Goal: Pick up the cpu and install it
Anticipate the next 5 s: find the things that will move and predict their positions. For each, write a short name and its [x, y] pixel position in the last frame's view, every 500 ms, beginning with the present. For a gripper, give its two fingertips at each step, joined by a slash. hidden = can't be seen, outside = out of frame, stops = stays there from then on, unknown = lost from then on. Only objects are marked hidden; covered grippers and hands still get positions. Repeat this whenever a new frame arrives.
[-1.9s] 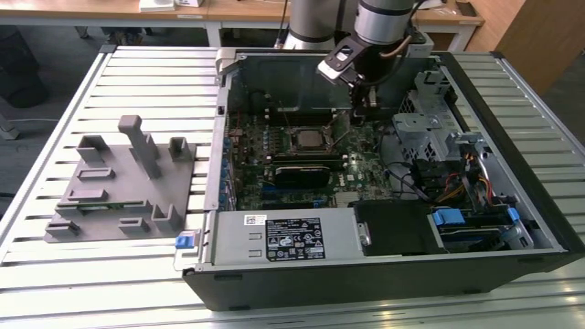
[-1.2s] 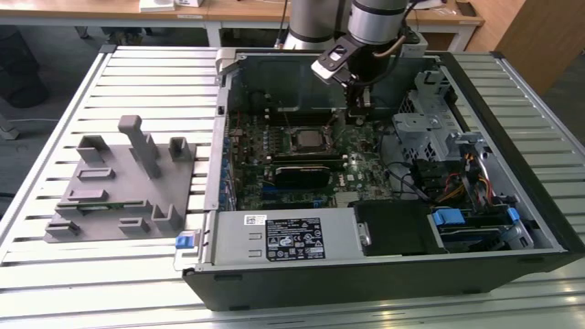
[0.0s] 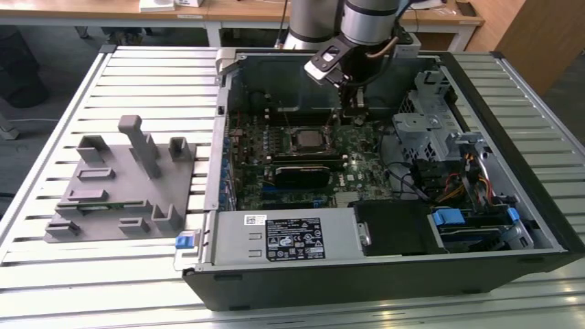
metal CPU socket load plate: [331, 128] [330, 128] [329, 128] [328, 128] [328, 128] [325, 129] [316, 135] [312, 138] stops
gripper: [343, 127]/[343, 127] [341, 128]/[341, 128] [341, 129]/[341, 129] [339, 129]/[339, 129] [338, 130]/[338, 130] [336, 131]/[336, 131] [334, 132]/[334, 131] [331, 132]/[331, 132] [323, 133]/[323, 133] [319, 133]/[319, 133] [316, 134]/[316, 133]

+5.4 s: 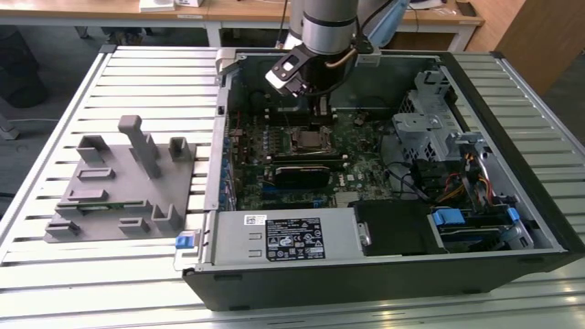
gripper: [313, 134]/[313, 134] [308, 136]/[308, 136] [303, 137]/[303, 137] [301, 139]/[301, 139] [301, 141]/[301, 141] stops

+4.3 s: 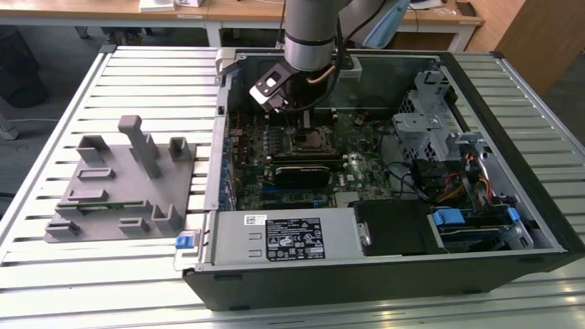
gripper: [300, 144]/[300, 144] [302, 144]/[302, 144] [303, 143]/[303, 143] [303, 140]/[303, 140] [305, 140]/[305, 140] [306, 140]/[306, 140] [308, 140]/[307, 140] [309, 140]/[309, 140] [309, 140]/[309, 139] [309, 138]/[309, 138] [310, 134]/[310, 134]

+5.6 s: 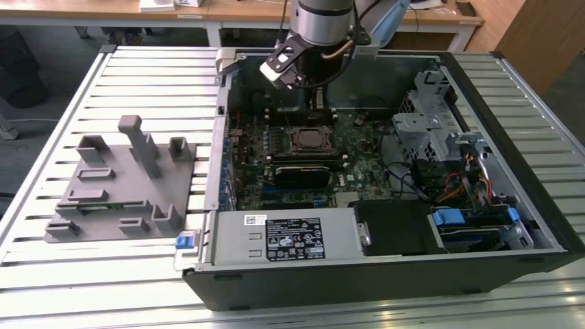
gripper: [310, 129]/[310, 129] [311, 123]/[311, 123] [312, 118]/[312, 118] [313, 113]/[312, 113] stops

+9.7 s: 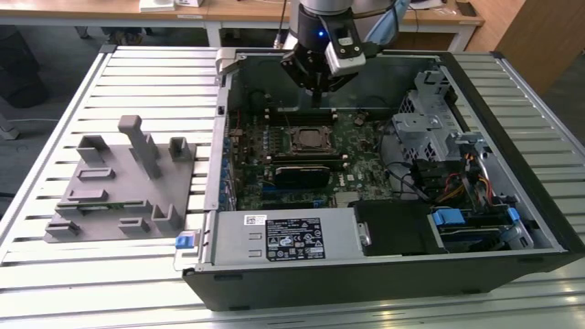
gripper: [316, 110]/[315, 110] [316, 110]/[315, 110] [316, 110]/[315, 110] [308, 111]/[308, 110] [305, 110]/[304, 110] [298, 111]/[298, 111] [292, 112]/[292, 112] [289, 113]/[289, 113] [286, 114]/[285, 114] [282, 115]/[282, 115] [280, 116]/[280, 116]

